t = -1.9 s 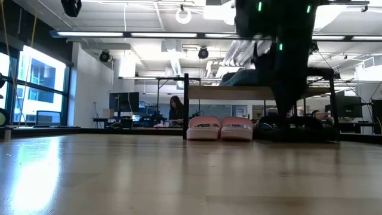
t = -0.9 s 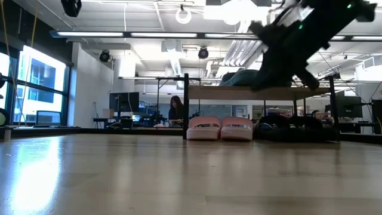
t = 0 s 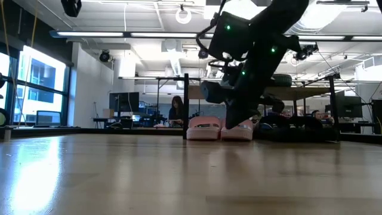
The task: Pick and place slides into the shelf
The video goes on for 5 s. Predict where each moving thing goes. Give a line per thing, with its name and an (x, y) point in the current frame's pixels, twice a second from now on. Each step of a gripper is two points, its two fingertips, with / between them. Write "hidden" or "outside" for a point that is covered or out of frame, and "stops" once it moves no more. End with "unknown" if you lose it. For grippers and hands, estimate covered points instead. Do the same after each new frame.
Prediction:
robot's right gripper: (227, 128)/(227, 128) (248, 131)/(248, 131) (249, 130)/(249, 130) (209, 114)/(209, 114) (201, 104)/(201, 104) (288, 47)/(288, 47) (325, 27)/(325, 27) (333, 24)/(333, 24) (323, 27)/(323, 27) (322, 0)/(322, 0) (322, 18)/(322, 18)

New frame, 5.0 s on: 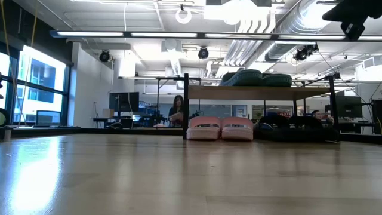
robot's left gripper: outside outside outside (185, 68)/(186, 68) (188, 126)/(188, 126) (189, 128)/(189, 128) (196, 134)/(196, 134) (206, 129)/(206, 129) (205, 131)/(205, 131) (205, 138)/(205, 138) (253, 103)/(253, 103)
robot's right gripper: (322, 18)/(322, 18) (321, 20)/(321, 20) (320, 20)/(320, 20) (320, 22)/(320, 22) (319, 24)/(319, 24) (320, 25)/(320, 25) stops

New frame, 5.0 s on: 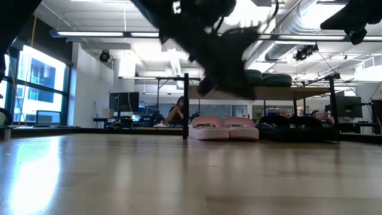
robot's left gripper: (253, 103)/(253, 103) outside outside outside outside outside outside outside outside outside outside
robot's right gripper: (320, 28)/(320, 28) (320, 28)/(320, 28) (323, 21)/(323, 21) (325, 20)/(325, 20) (326, 25)/(326, 25) outside outside outside outside outside outside

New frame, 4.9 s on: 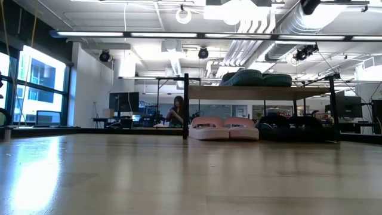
robot's right gripper: outside outside outside outside outside (301, 10)/(301, 10) (297, 18)/(297, 18) (296, 24)/(296, 24) (292, 52)/(292, 52) (293, 73)/(293, 73) (293, 74)/(293, 74)

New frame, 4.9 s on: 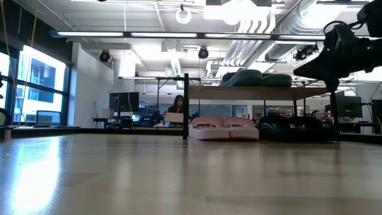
robot's left gripper: outside outside outside outside (96, 21)/(96, 21) (98, 47)/(98, 47) stops

